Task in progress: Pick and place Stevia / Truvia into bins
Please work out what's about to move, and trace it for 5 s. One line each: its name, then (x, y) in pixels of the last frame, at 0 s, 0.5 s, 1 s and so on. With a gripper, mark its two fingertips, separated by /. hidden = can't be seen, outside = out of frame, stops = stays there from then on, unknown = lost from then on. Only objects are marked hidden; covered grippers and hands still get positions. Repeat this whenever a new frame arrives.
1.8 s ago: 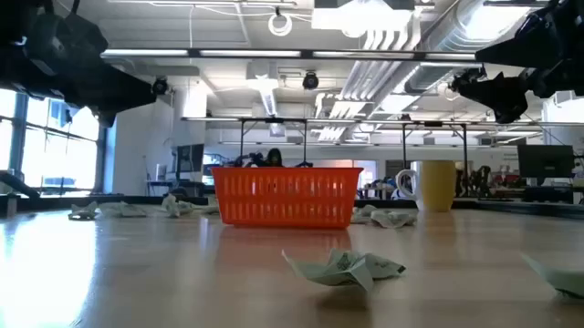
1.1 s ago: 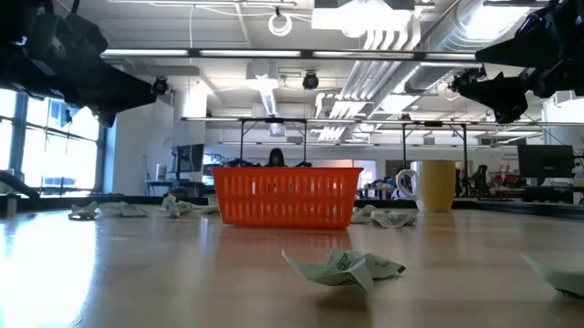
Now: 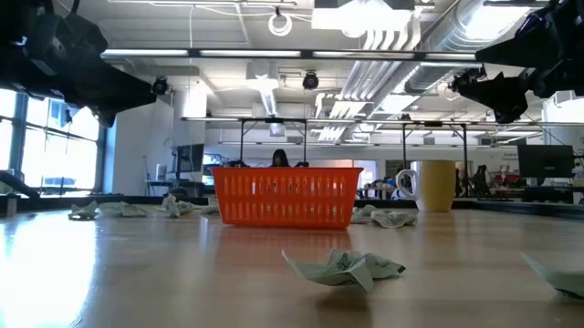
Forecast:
crumpled green sweetener packet: (560, 278) (560, 278) (560, 278) (560, 278) (560, 278) (560, 278) (560, 278) (560, 278) (560, 278) (468, 224) (375, 171)
robot's left gripper: (156, 100)/(151, 90) (156, 100)/(150, 90) (156, 100)/(150, 89) (158, 97)/(154, 87) (162, 55)/(159, 34) (156, 37)/(151, 14) (129, 42)/(122, 15) (114, 67)/(105, 38) (109, 80)/(101, 52) (109, 81)/(101, 53) (114, 83)/(108, 56)
robot's right gripper: (475, 60)/(456, 90) (475, 60)/(456, 90) (475, 60)/(456, 90) (463, 65)/(453, 91) (472, 8)/(461, 52) outside/(425, 8) outside/(443, 53) outside outside/(511, 200) outside/(550, 278) (486, 208)/(481, 207)

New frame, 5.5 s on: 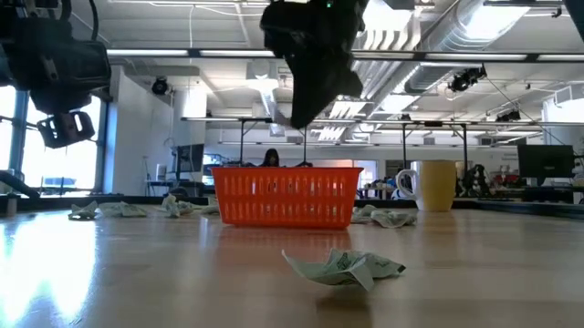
crumpled green sweetener packet: (282, 118) (256, 211) stops
crumpled green sweetener packet: (345, 270) (345, 270) (339, 266) (339, 256) (307, 201) (278, 194) (278, 211) stops
crumpled green sweetener packet: (83, 211) (83, 211) (83, 211) (83, 211) (83, 211) (83, 211) (83, 211) (83, 211) (83, 211) (104, 212) (123, 212)
crumpled green sweetener packet: (113, 209) (113, 209) (113, 209) (113, 209) (113, 209) (113, 209) (113, 209) (113, 209) (113, 209) (119, 209) (126, 209)
crumpled green sweetener packet: (132, 210) (132, 210) (132, 210) (132, 210) (132, 210) (132, 210) (132, 210) (132, 210) (132, 210) (141, 210) (150, 210)
robot's left gripper: (100, 83)/(93, 55) (91, 94)/(84, 65) (91, 94)/(83, 65) (85, 99)/(77, 70) (94, 104)/(88, 76) (116, 119)/(115, 94) (88, 136)/(90, 131) (43, 188)/(57, 190) (67, 203)/(86, 203) (100, 209)/(116, 208) (124, 205)/(124, 205)
robot's right gripper: (295, 121)/(297, 122) (328, 69)/(324, 102) (360, 196)/(313, 191) (366, 282)/(342, 268) (256, 101)/(256, 101) (292, 134)/(302, 136) (384, 147)/(367, 137) (408, 203)/(400, 182) (426, 215)/(428, 188) (458, 211)/(460, 181) (562, 217)/(550, 182)

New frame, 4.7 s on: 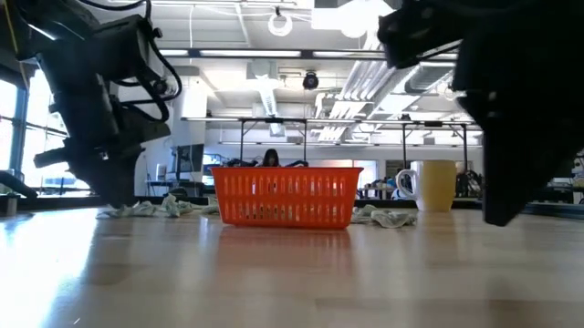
crumpled green sweetener packet: (114, 212) (130, 211) (130, 211) (173, 159) (217, 108) hidden hidden hidden hidden hidden hidden
crumpled green sweetener packet: (393, 219) (393, 219) (393, 219) (393, 219) (393, 219) (393, 219) (393, 219) (405, 219) (461, 220) (490, 220) (491, 220)
crumpled green sweetener packet: (392, 217) (392, 217) (392, 217) (392, 217) (392, 217) (392, 217) (392, 217) (400, 218) (435, 219) (447, 220) (447, 220)
robot's left gripper: (122, 205)/(134, 203) (122, 203)/(122, 203) (113, 205)/(145, 195) (122, 219)/(133, 217) (224, 109)/(224, 109) (246, 161)/(259, 134) (159, 100)/(173, 88) (130, 89)/(144, 79) stops
robot's right gripper: (492, 214)/(491, 182) outside outside outside (499, 148)/(507, 131) (499, 137)/(510, 127) (437, 197)/(468, 196) (389, 211)/(427, 220) (422, 217)/(439, 218) (450, 189)/(458, 193) (486, 226)/(484, 217)

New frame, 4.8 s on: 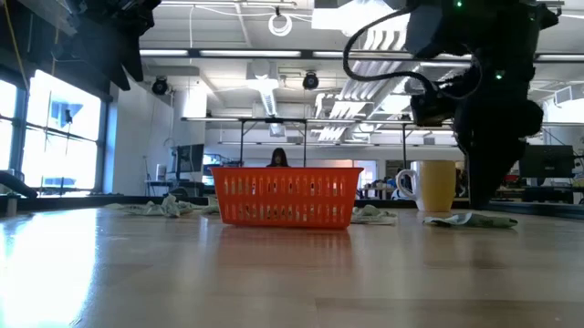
crumpled green sweetener packet: (128, 209) (128, 209) (128, 209) (128, 209) (128, 209) (128, 209) (128, 209) (170, 146) hidden hidden hidden
crumpled green sweetener packet: (152, 210) (152, 210) (152, 210) (152, 210) (152, 210) (152, 208) (151, 203) (164, 200) stops
crumpled green sweetener packet: (447, 220) (447, 220) (447, 220) (447, 220) (447, 220) (447, 220) (447, 220) (447, 220) (448, 219) (450, 219) (437, 202)
robot's left gripper: (131, 89)/(144, 80) (130, 89)/(144, 81) (123, 92)/(135, 84) (92, 101)/(104, 96) (114, 172)/(121, 168) (133, 201)/(134, 203) (121, 214)/(119, 214) (171, 148)/(171, 148) (262, 152)/(267, 143) (221, 99)/(233, 78) (180, 79)/(190, 66)
robot's right gripper: (475, 208)/(474, 203) (490, 231)/(491, 226) (336, 93)/(337, 95) (296, 98)/(311, 117) (369, 112)/(382, 123) (371, 109)/(381, 122) (378, 101)/(386, 108) (412, 80)/(430, 78) (434, 80)/(446, 79) (439, 192)/(479, 200) (442, 236)/(459, 234)

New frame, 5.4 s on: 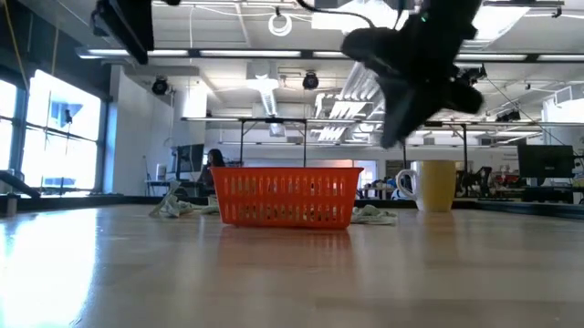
crumpled green sweetener packet: (375, 217) (375, 217) (375, 217) (375, 217) (384, 210) (444, 172) (446, 190) (448, 208) (449, 220) hidden hidden
crumpled green sweetener packet: (365, 213) (365, 213) (365, 213) (365, 213) (371, 209) (423, 171) (418, 190) (414, 210) (411, 222) stops
robot's left gripper: (147, 64)/(153, 52) (130, 64)/(138, 52) (129, 72)/(137, 60) (128, 72)/(137, 61) (128, 74)/(138, 63) (134, 74)/(144, 66) (134, 74)/(144, 66) (134, 74)/(144, 66) (133, 74)/(144, 65) (134, 74)/(144, 65) (119, 78)/(127, 72)
robot's right gripper: (386, 149)/(388, 149) (327, 129)/(346, 141) (392, 197)/(397, 194) (377, 218)/(380, 213) (394, 239)/(393, 236) (440, 163)/(441, 163) (443, 152)/(449, 161) (477, 199)/(438, 185) (471, 231)/(436, 225) (479, 196)/(477, 196) (307, 118)/(312, 127)

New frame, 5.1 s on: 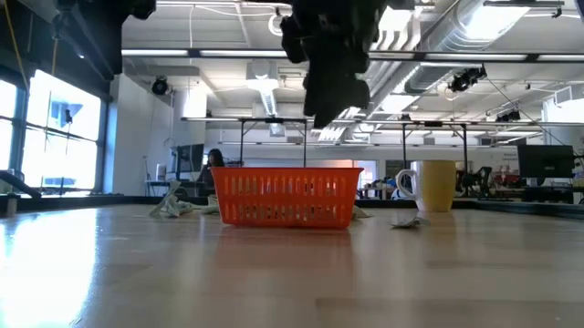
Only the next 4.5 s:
crumpled green sweetener packet: (164, 200) (164, 200) (164, 200) (164, 200) (164, 200) (165, 200) (166, 177) (251, 155) hidden hidden
robot's left gripper: (113, 80)/(121, 73) (164, 139)/(171, 133) (169, 158)/(169, 158) (162, 181)/(160, 182) (164, 196)/(161, 198) (170, 208)/(164, 213) (161, 189)/(161, 189) (271, 92)/(271, 90) (244, 126)/(254, 100) (149, 80)/(155, 73)
robot's right gripper: (307, 110)/(315, 124) (394, 122)/(397, 125) (425, 151)/(412, 148) (441, 186)/(421, 181) (438, 186)/(419, 182) (435, 186)/(417, 181) (434, 187)/(418, 180) (461, 163)/(448, 160) (420, 163)/(387, 161) (430, 240)/(401, 232)

